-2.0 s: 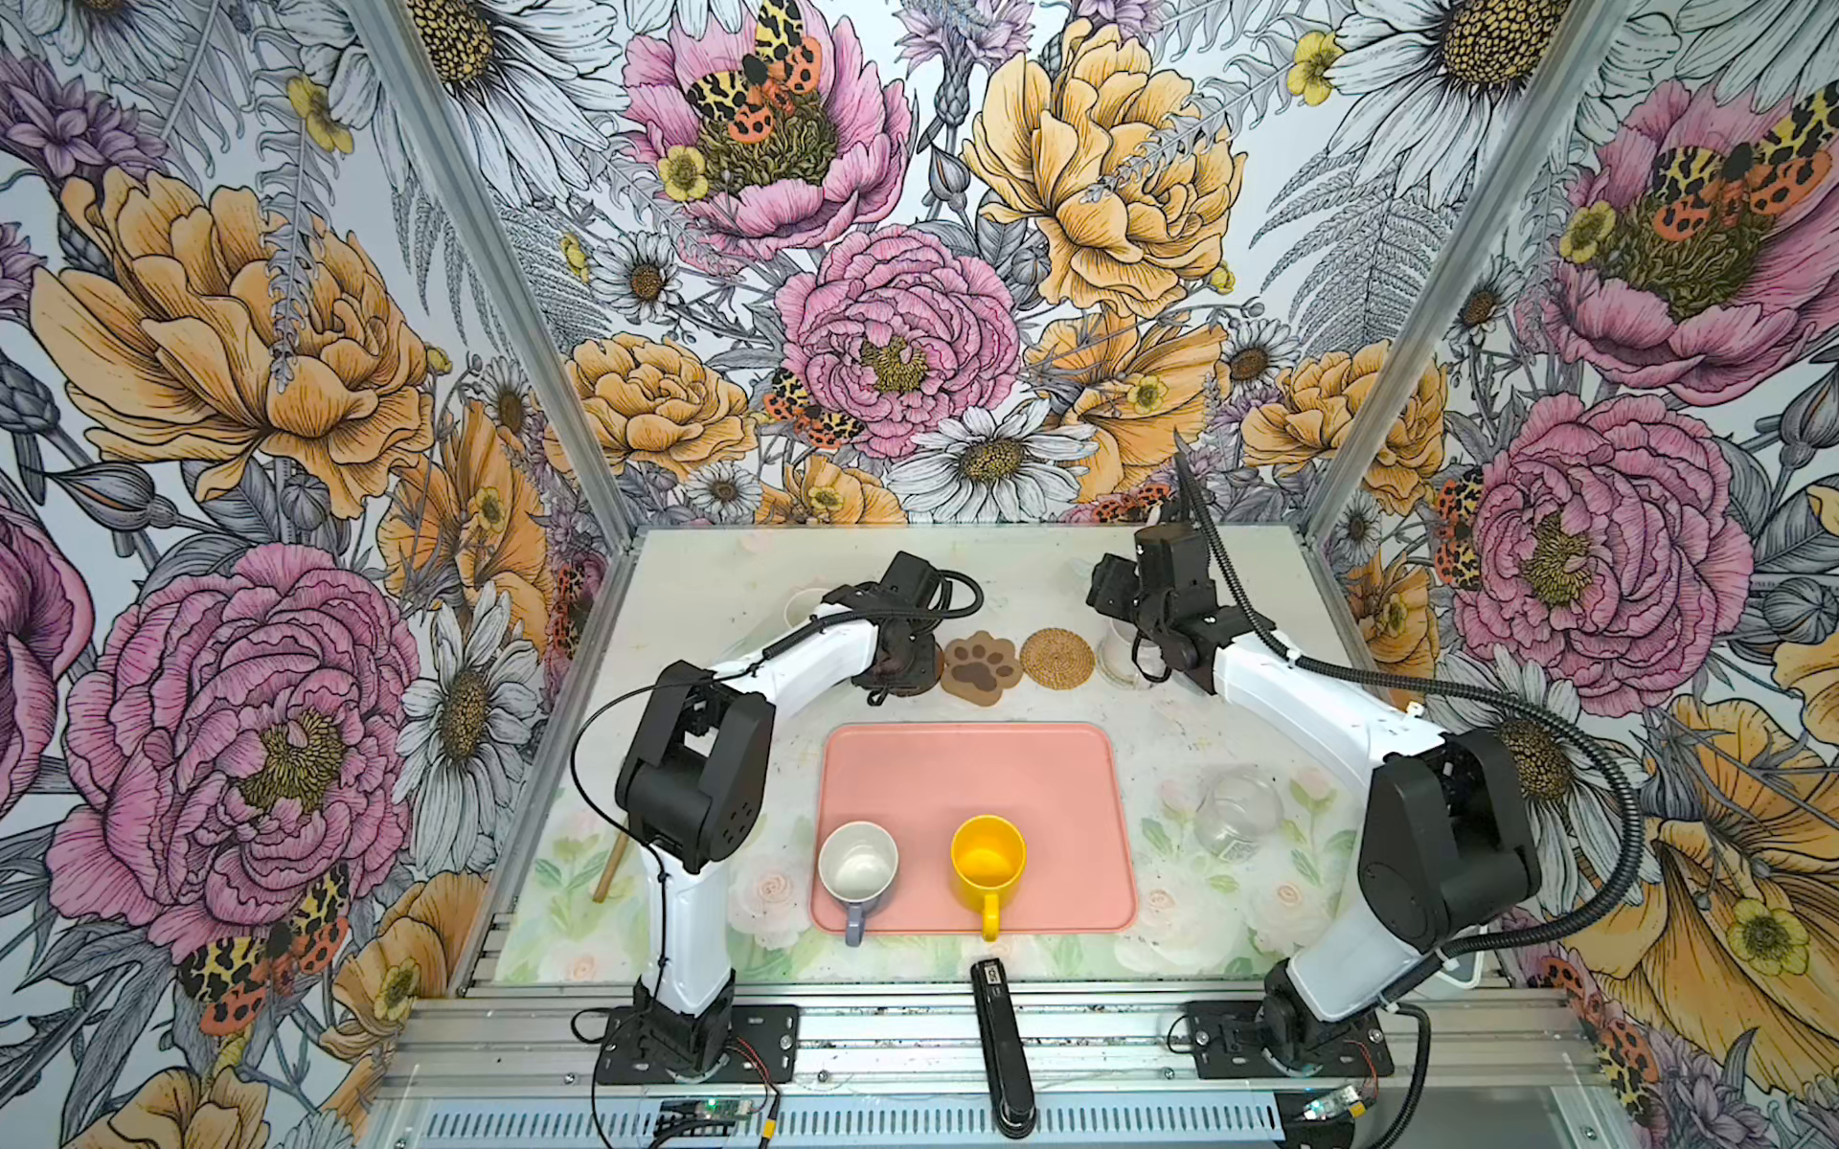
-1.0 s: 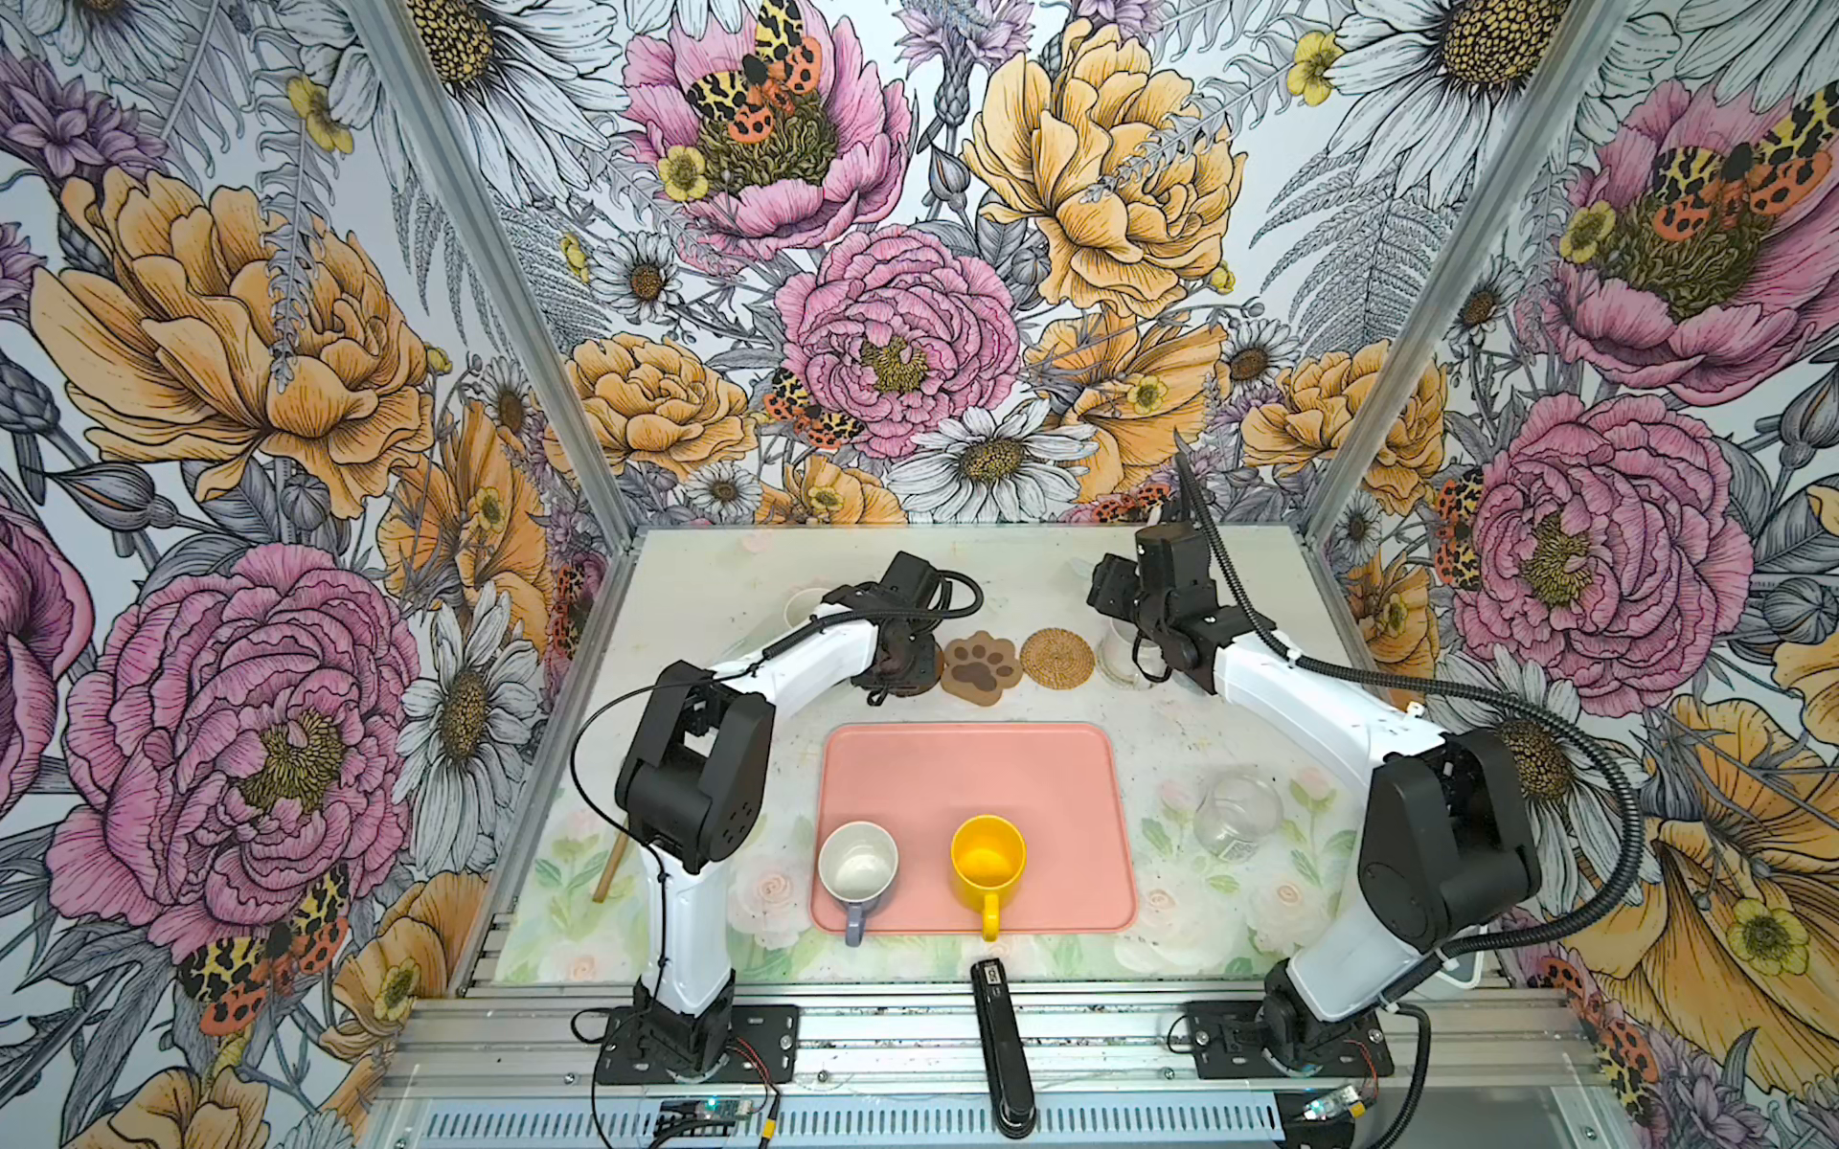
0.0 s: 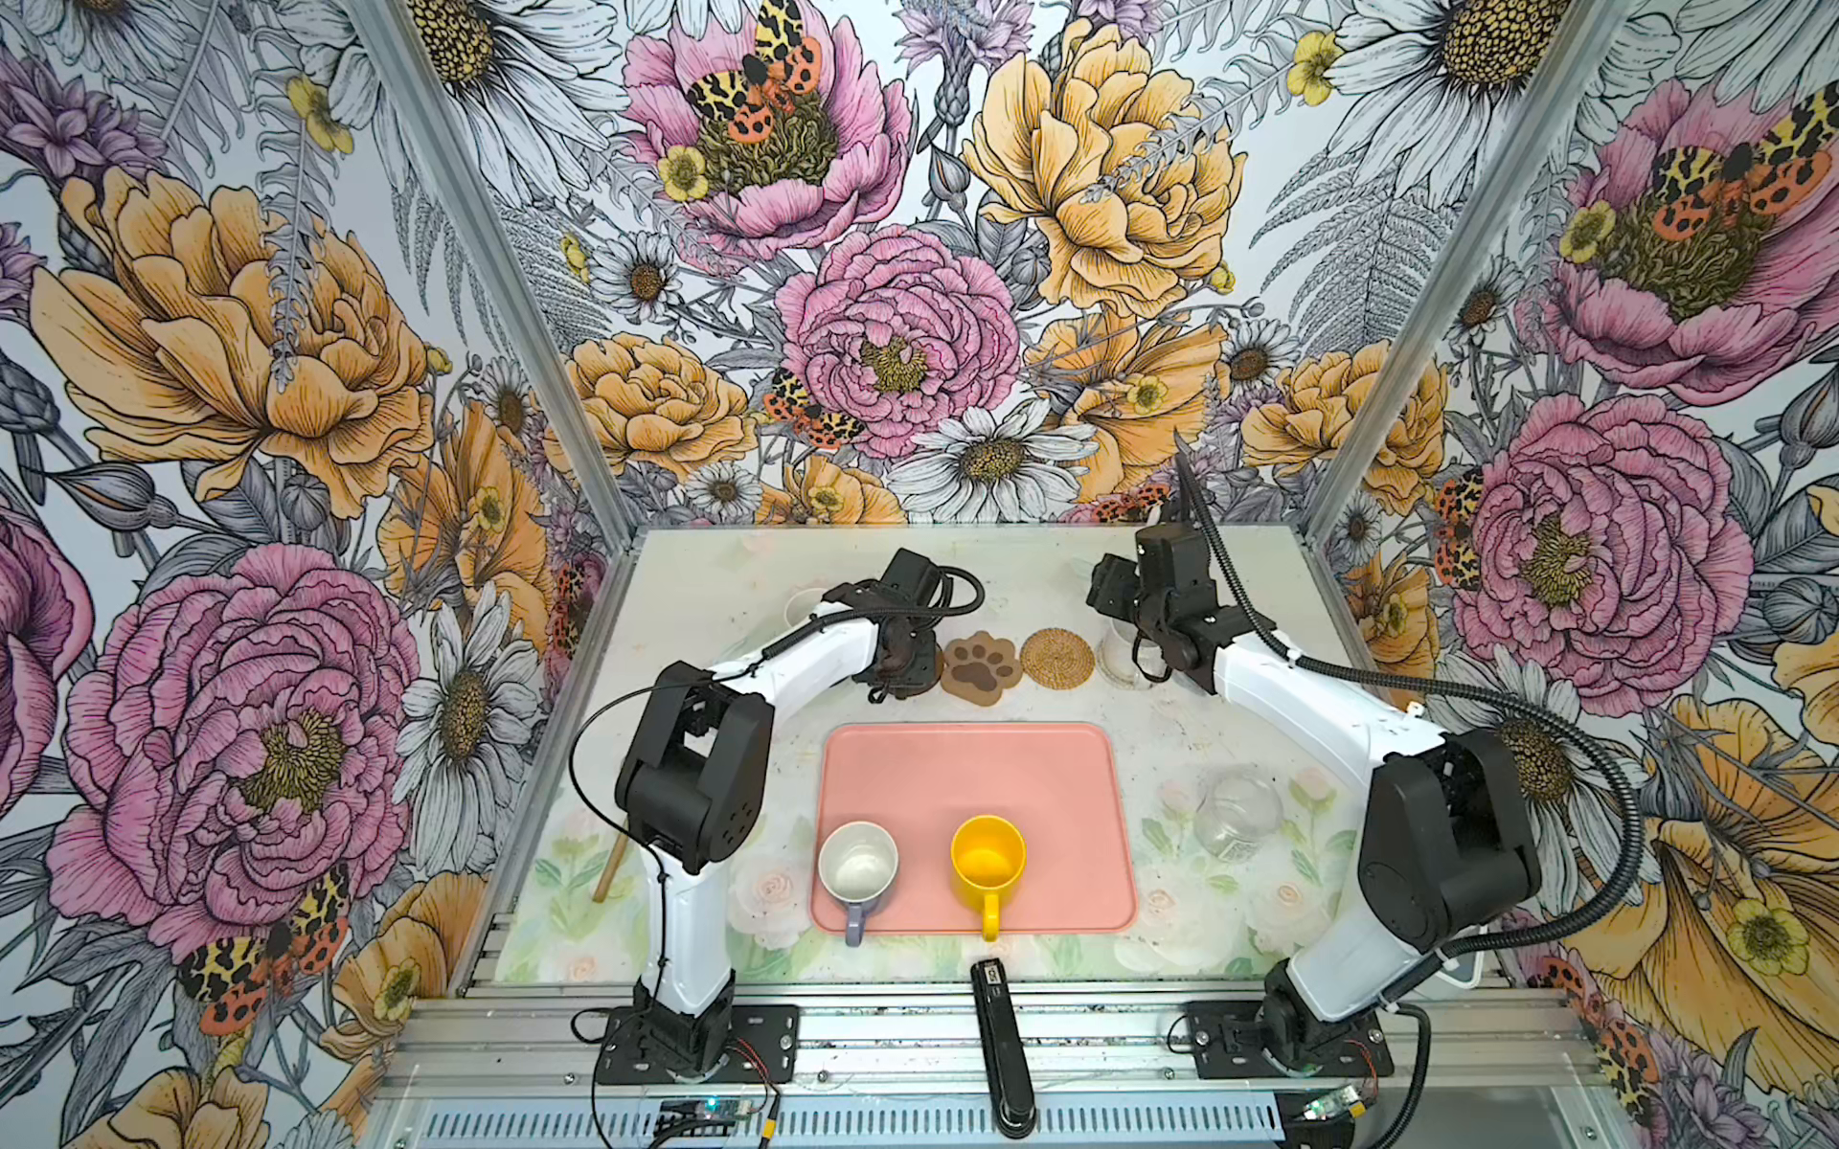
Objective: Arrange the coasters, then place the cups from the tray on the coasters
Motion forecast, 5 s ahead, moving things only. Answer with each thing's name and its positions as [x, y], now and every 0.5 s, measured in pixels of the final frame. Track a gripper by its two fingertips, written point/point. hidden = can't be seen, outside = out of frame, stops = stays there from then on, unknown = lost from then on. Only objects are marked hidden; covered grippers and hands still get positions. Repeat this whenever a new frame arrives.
robot's left gripper: [896, 672]/[916, 672] [887, 635]/[910, 635] [851, 587]/[890, 586] [836, 600]/[876, 598] [849, 594]/[888, 593] stops
robot's right gripper: [1097, 570]/[1142, 584] [1097, 570]/[1141, 584] [1070, 577]/[1114, 589] [1036, 581]/[1086, 590] [1001, 640]/[1059, 639] [970, 798]/[1026, 773] [991, 860]/[1048, 835] [980, 891]/[1037, 863] [976, 902]/[1027, 878] [976, 910]/[1017, 892] [976, 914]/[1010, 902]

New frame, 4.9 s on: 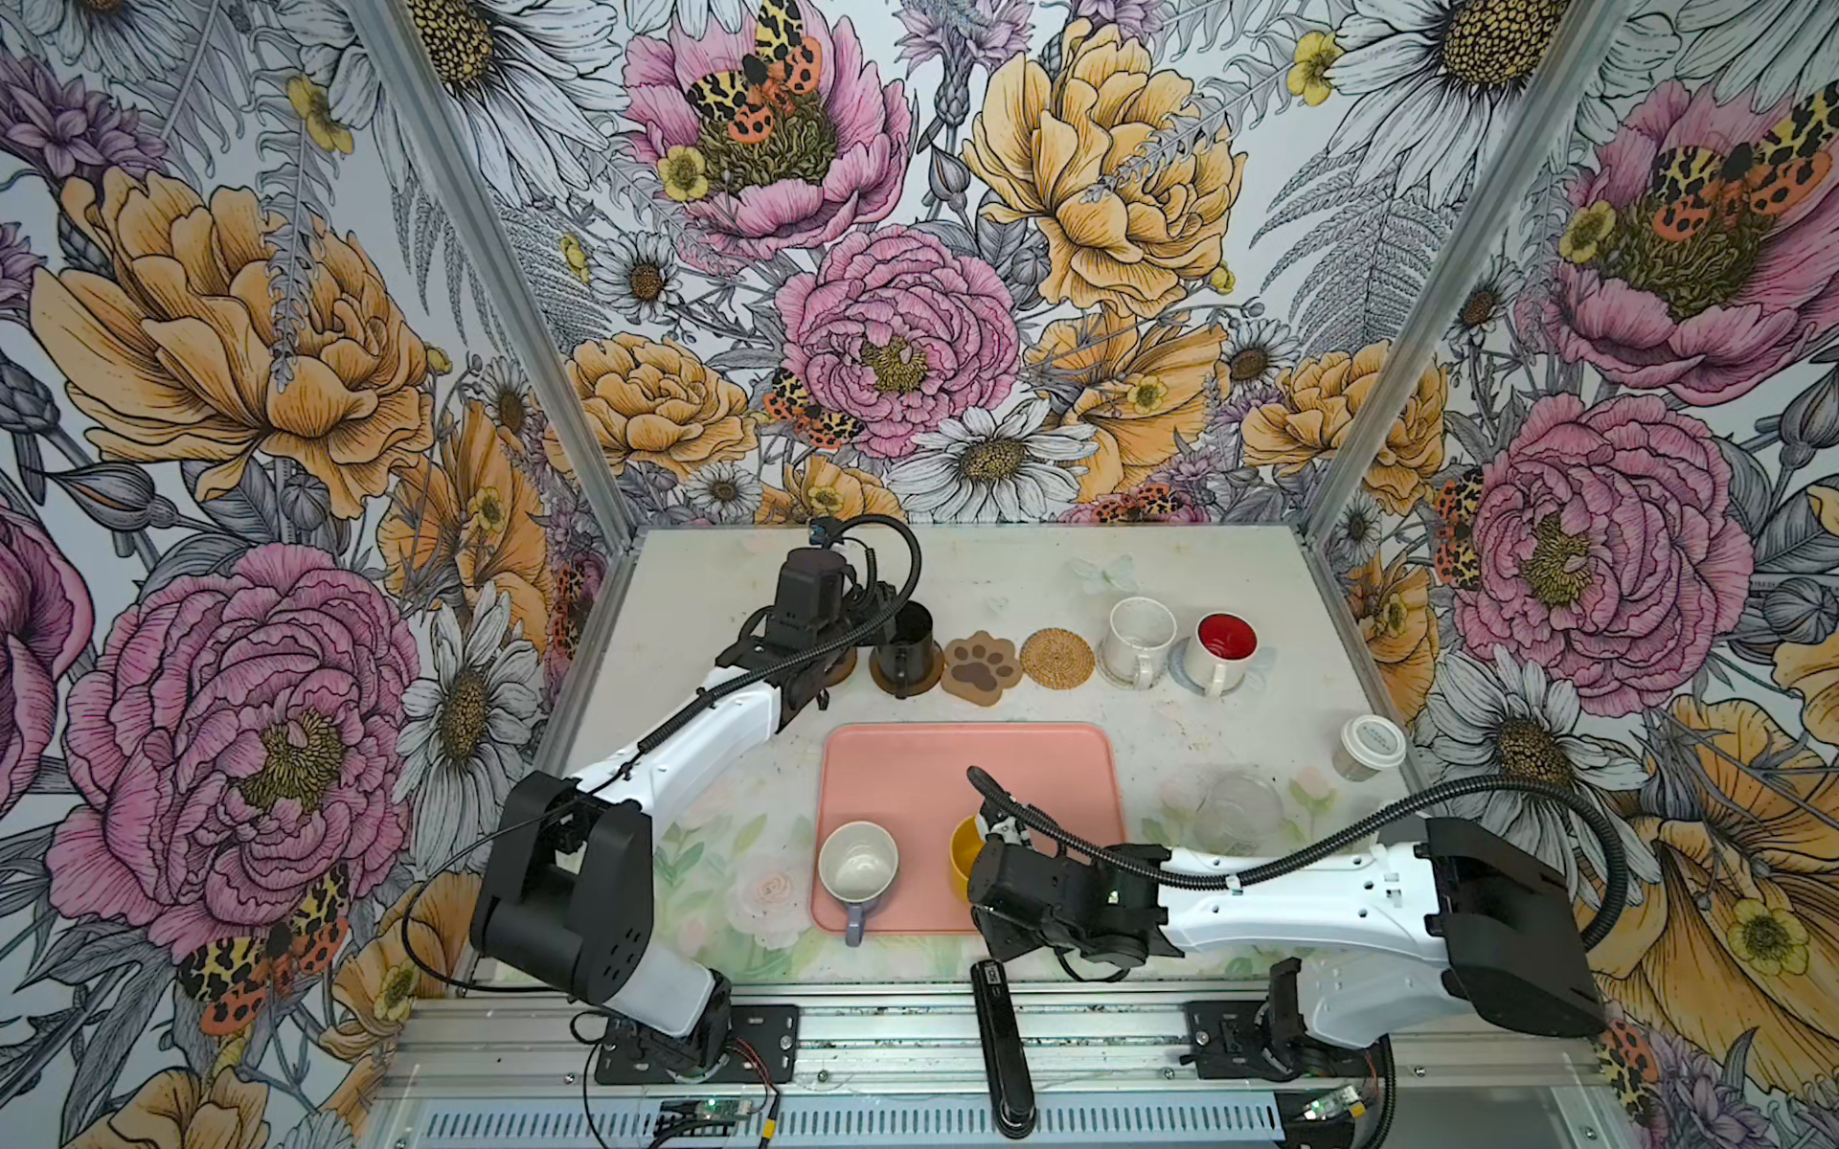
yellow mug: [988, 862] [986, 856] [988, 854] [995, 843] [1009, 812] [1014, 767] [1018, 716] [1031, 663] [1045, 643] [1058, 633] [1066, 626]
robot's right gripper: [975, 915]/[1010, 902] [981, 911]/[1002, 904] [984, 907]/[997, 904] [988, 898]/[1000, 894] [1008, 871]/[1021, 867] [1021, 815]/[1034, 812] [1025, 765]/[1037, 760] [1038, 705]/[1050, 702] [1055, 674]/[1067, 671] [1063, 661]/[1074, 660] [1066, 660]/[1078, 660]

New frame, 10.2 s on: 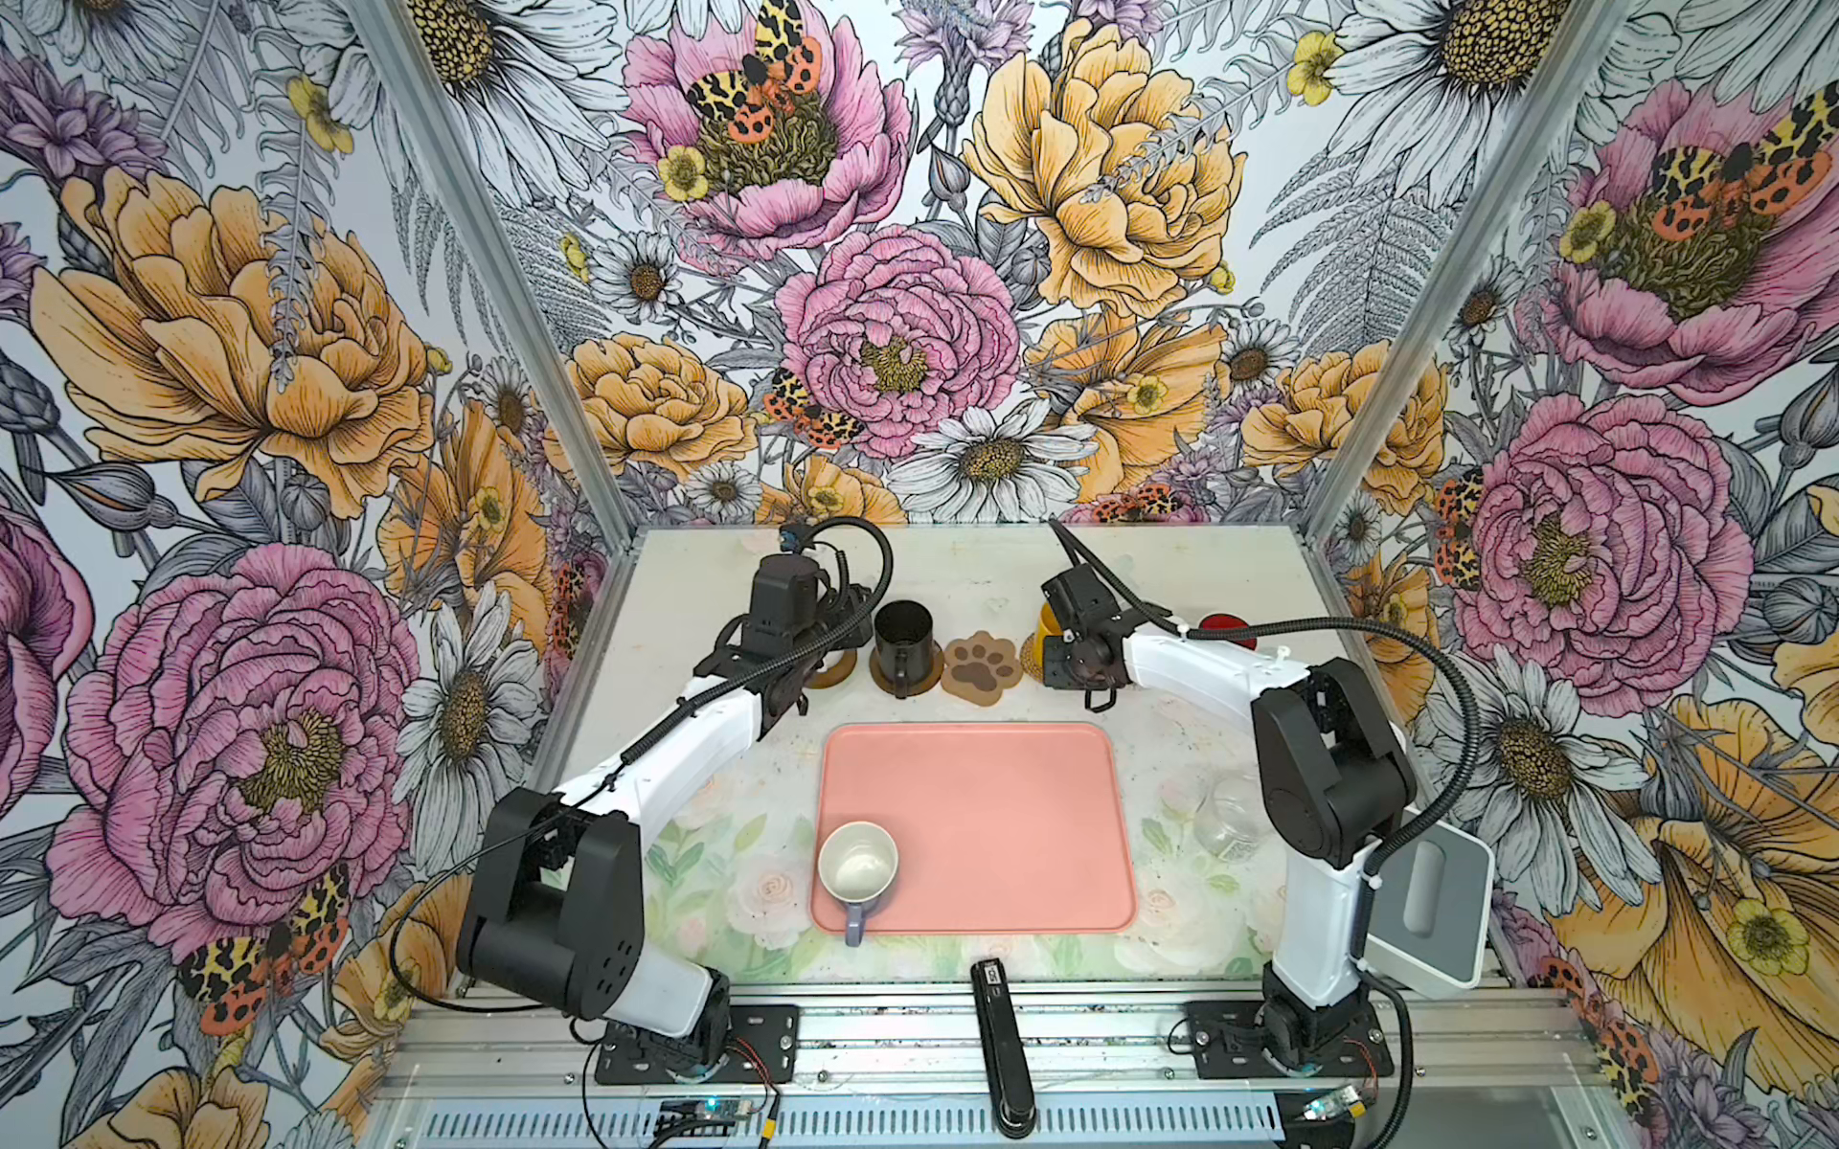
robot's left gripper: [833, 600]/[869, 594] [833, 602]/[869, 596] [831, 600]/[868, 594] [840, 603]/[879, 600] [840, 640]/[895, 645] [838, 750]/[903, 763] [829, 841]/[897, 857] [825, 898]/[892, 913] [826, 915]/[895, 928] [834, 925]/[893, 936] [840, 927]/[890, 933]
robot's right gripper: [1061, 669]/[1079, 670] [1058, 674]/[1094, 675] [1064, 668]/[1110, 671] [1056, 608]/[1106, 612] [1025, 531]/[1077, 536] [1037, 558]/[1094, 566] stops

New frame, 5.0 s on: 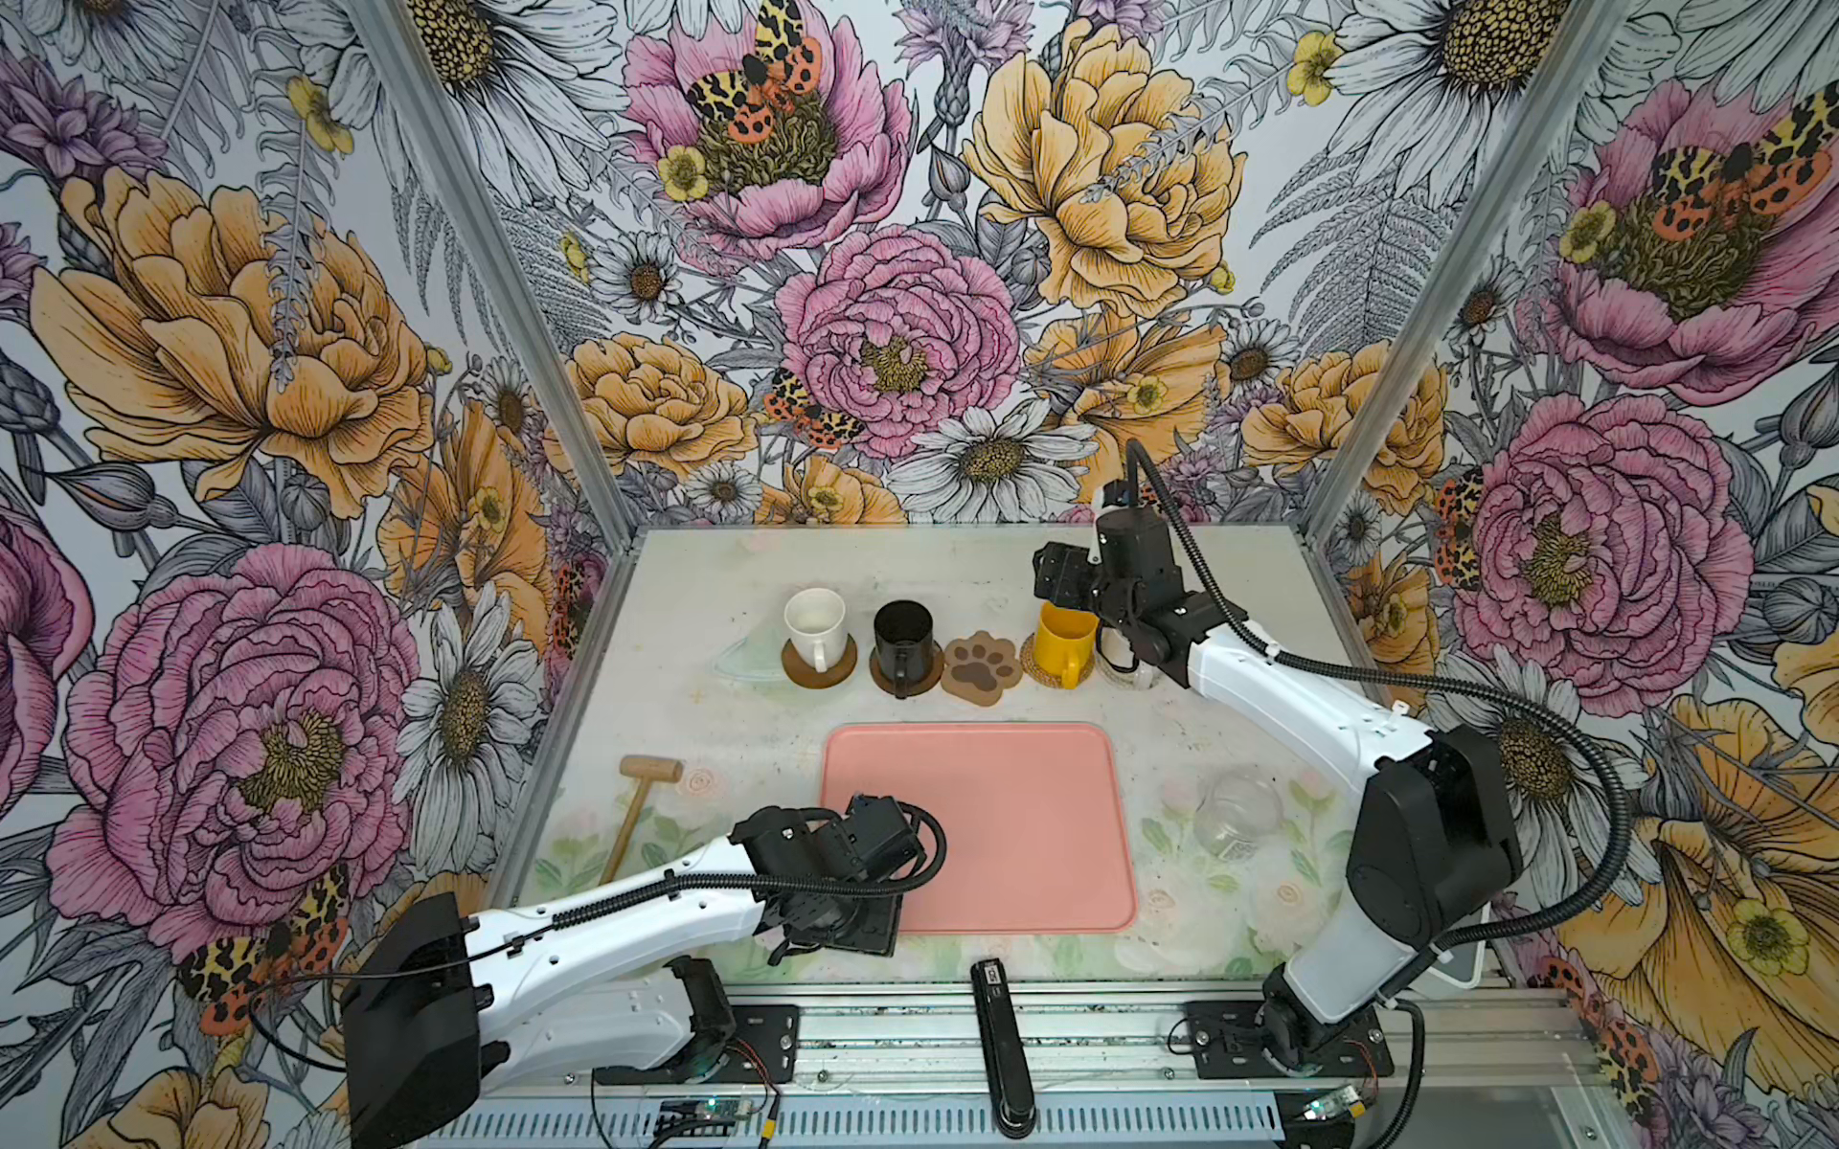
robot's left gripper: [840, 927]/[890, 933] [841, 927]/[881, 931] [844, 928]/[880, 931] [848, 929]/[873, 931] [854, 928]/[865, 929] [860, 917]/[871, 918] [890, 872]/[900, 874] [895, 871]/[905, 873] [892, 868]/[909, 872] [888, 864]/[911, 868] [901, 854]/[913, 855]

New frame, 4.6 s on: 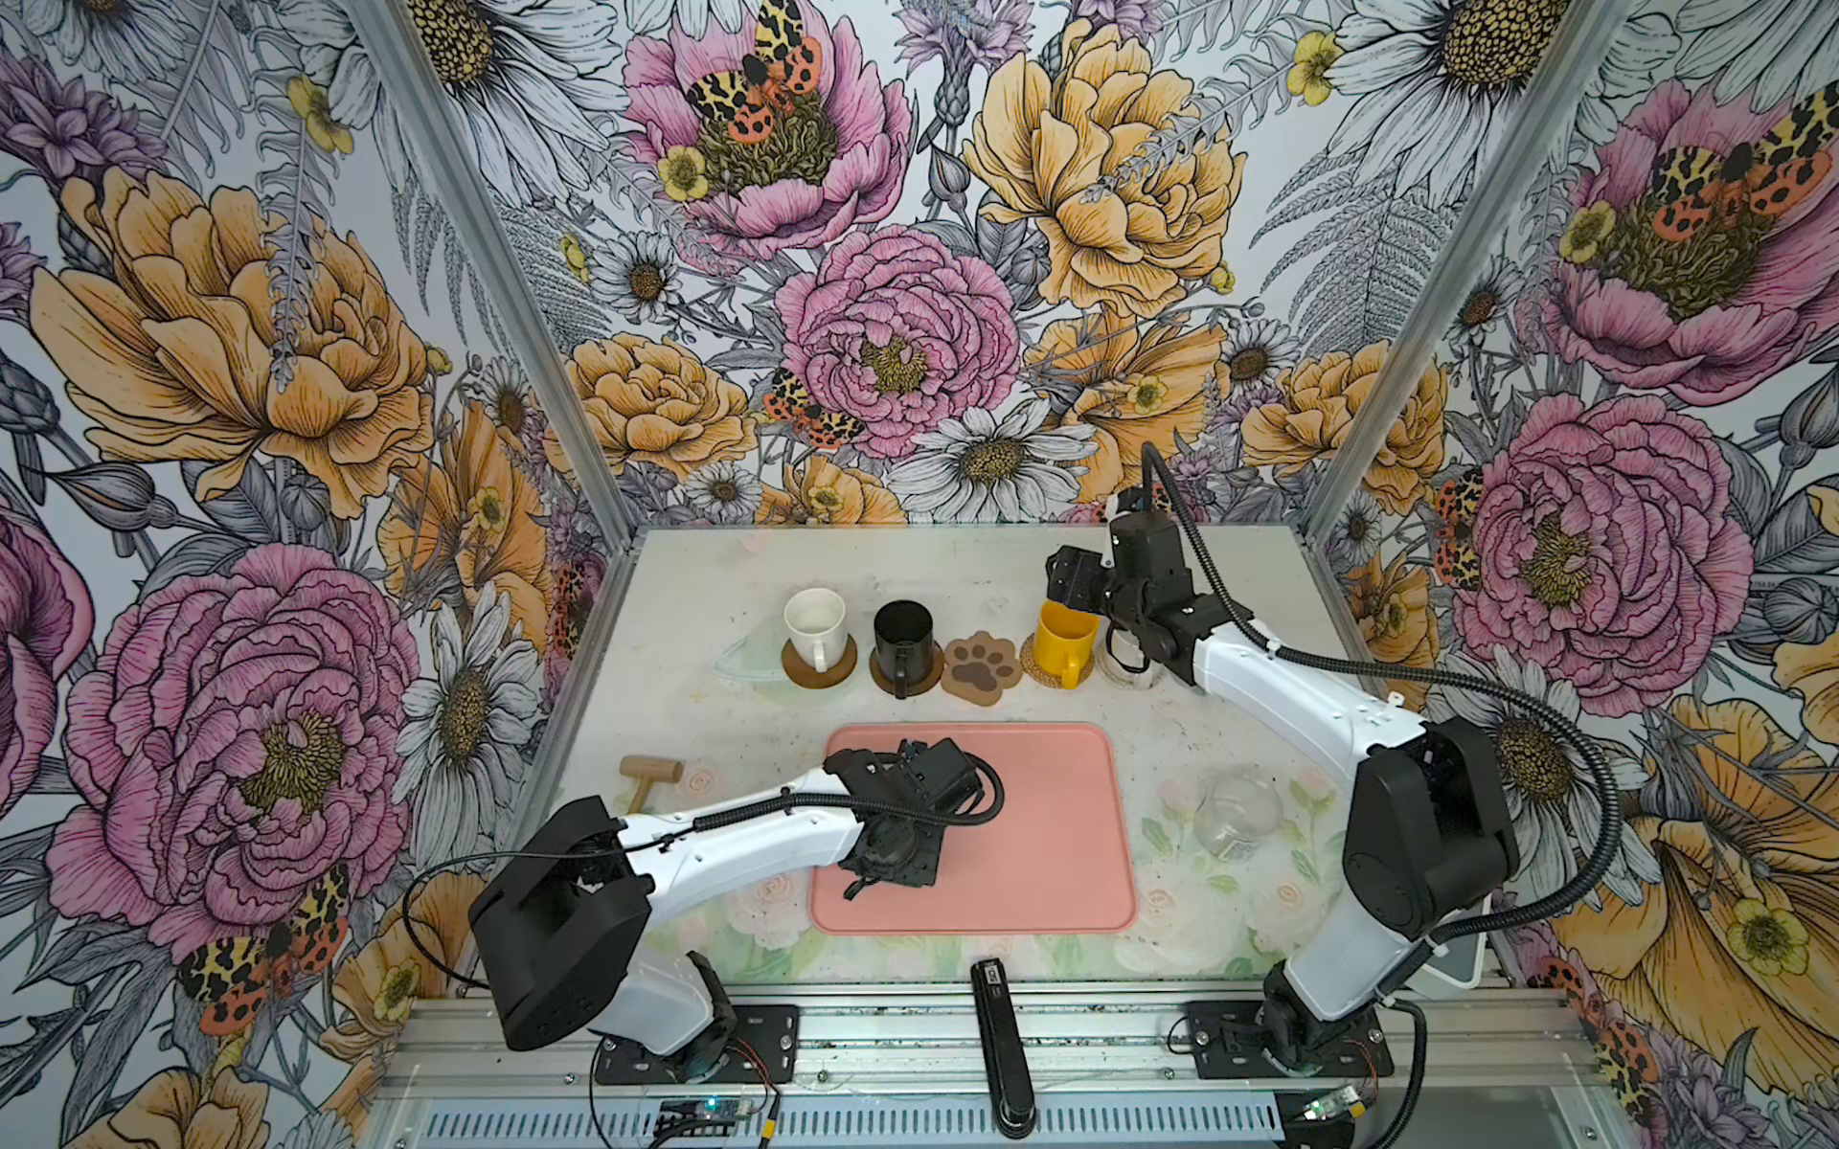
robot's left gripper: [890, 860]/[912, 864] [902, 852]/[912, 854] [895, 836]/[905, 837] [895, 774]/[905, 774] [950, 703]/[959, 704] [961, 685]/[970, 686] stops

